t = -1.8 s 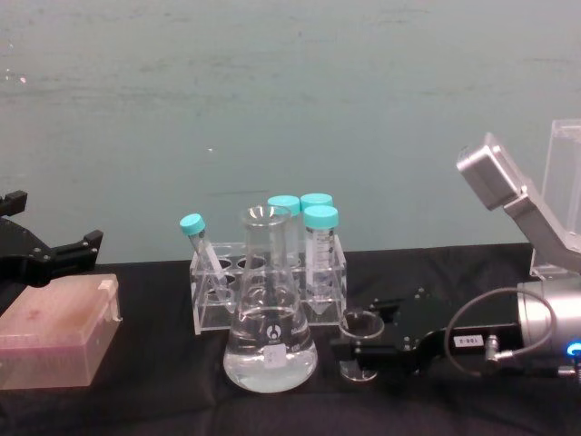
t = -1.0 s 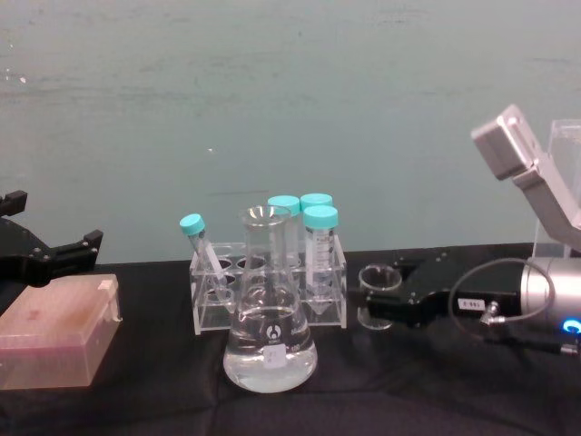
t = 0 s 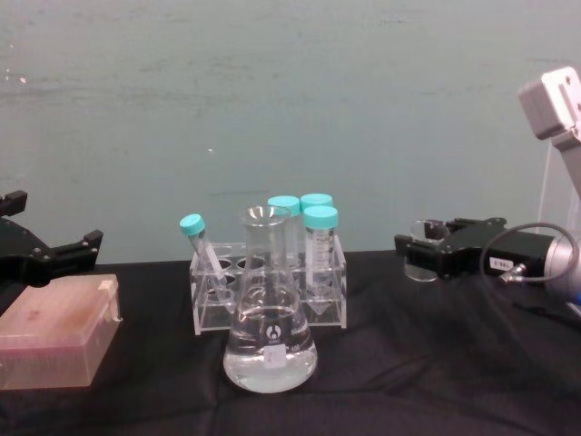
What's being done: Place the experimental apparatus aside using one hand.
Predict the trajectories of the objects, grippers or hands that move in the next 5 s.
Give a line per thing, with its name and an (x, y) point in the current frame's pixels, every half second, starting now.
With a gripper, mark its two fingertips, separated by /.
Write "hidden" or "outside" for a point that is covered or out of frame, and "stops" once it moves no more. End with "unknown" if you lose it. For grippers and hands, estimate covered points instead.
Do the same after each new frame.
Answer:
small glass beaker: (426, 251) (446, 241) (463, 238) (475, 240) (485, 243) (495, 245) (504, 248) (508, 251) (509, 256) (509, 259) (509, 261)
robot's right gripper: (400, 242)/(426, 228) (424, 231)/(452, 220) (440, 229)/(470, 218) (451, 234)/(482, 224) (462, 233)/(494, 225) (476, 234)/(508, 227) (484, 236)/(516, 230) (486, 240)/(518, 232) (488, 246)/(520, 238) stops

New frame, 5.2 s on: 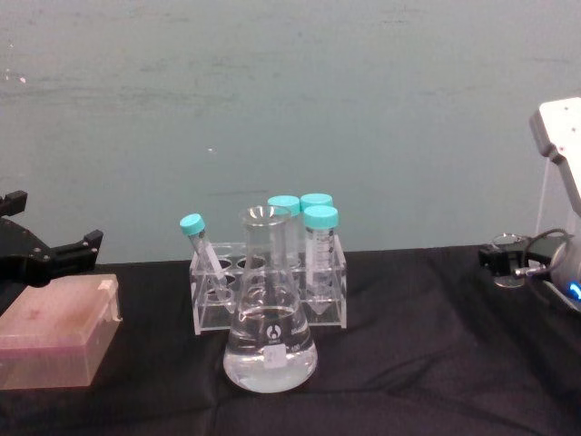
robot's right gripper: (488, 250)/(520, 242) (486, 251)/(522, 242) (474, 254)/(535, 239) (473, 254)/(536, 239) (474, 245)/(537, 229) (468, 223)/(532, 204) (447, 208)/(510, 183) (420, 222)/(478, 193) (406, 254)/(458, 219) (395, 272)/(439, 237) (375, 274)/(414, 234)

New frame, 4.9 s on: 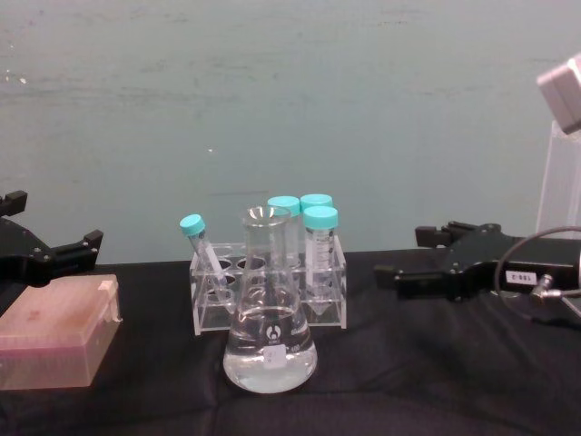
robot's right gripper: (379, 274)/(419, 235) (360, 274)/(396, 230) (344, 272)/(376, 227) (328, 272)/(356, 227) (312, 274)/(338, 226) (292, 266)/(317, 218) (271, 258)/(296, 211) (263, 246)/(289, 204) (251, 249)/(278, 209) (243, 258)/(270, 217) (238, 262)/(265, 222)

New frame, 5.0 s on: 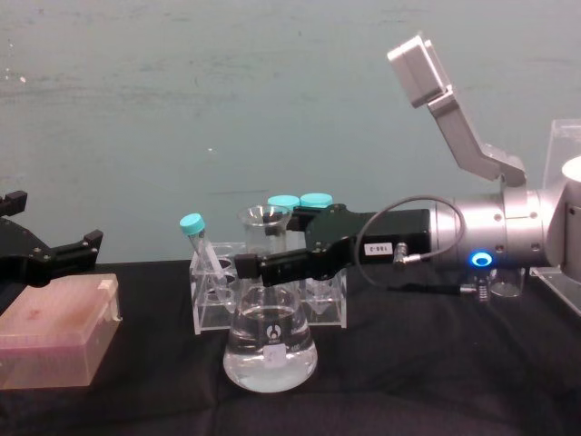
conical flask with clear liquid: (270, 311) (270, 311) (270, 311) (270, 311) (269, 310) (270, 306) (277, 295) (285, 285) (309, 281) (346, 276) (386, 274)
robot's right gripper: (238, 262)/(265, 222) (236, 266)/(263, 225) (236, 267)/(263, 225) (237, 264)/(261, 227) (243, 254)/(255, 234) (243, 253)/(256, 234) (253, 238)/(266, 220) (260, 227)/(274, 209) (286, 218)/(301, 202) (323, 215)/(338, 199) (365, 214)/(381, 199)

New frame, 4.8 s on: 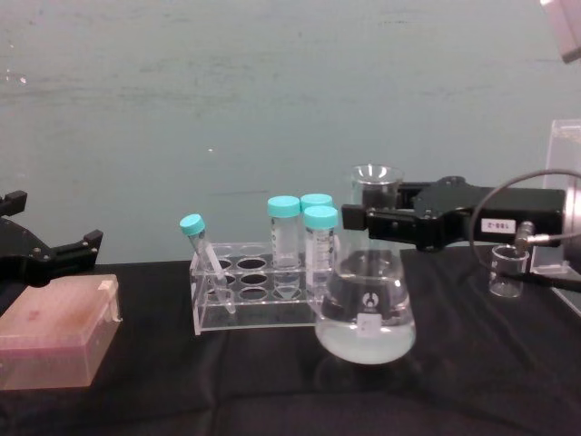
conical flask with clear liquid: (369, 274) (410, 272) (444, 269) (475, 264) (503, 261) (514, 261) (521, 264) (525, 267) (525, 268) stops
robot's right gripper: (350, 213)/(366, 197) (389, 215)/(406, 200) (426, 205)/(444, 190) (461, 207)/(481, 193) (484, 203)/(505, 190) (494, 205)/(516, 192) (501, 209)/(523, 196) (505, 211)/(527, 199) (507, 211)/(530, 200) (509, 216)/(532, 205) (506, 219)/(530, 209)

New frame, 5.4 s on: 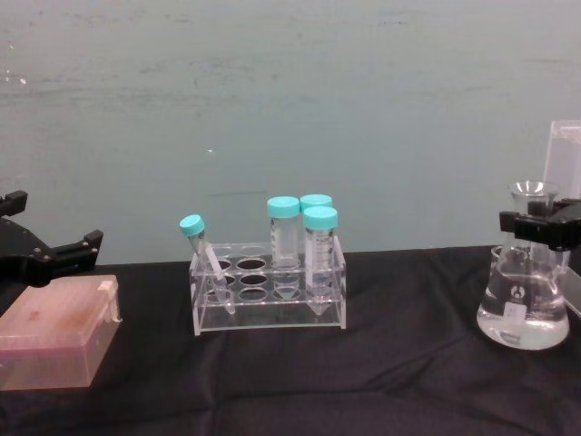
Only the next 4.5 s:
robot's right gripper: (507, 220)/(530, 210) (507, 220)/(530, 210) (499, 224)/(536, 208) (493, 226)/(544, 204) (501, 214)/(554, 189) (508, 196)/(562, 170) (502, 172)/(556, 144) (497, 153)/(546, 120) (507, 204)/(547, 168) (525, 308)/(562, 272)

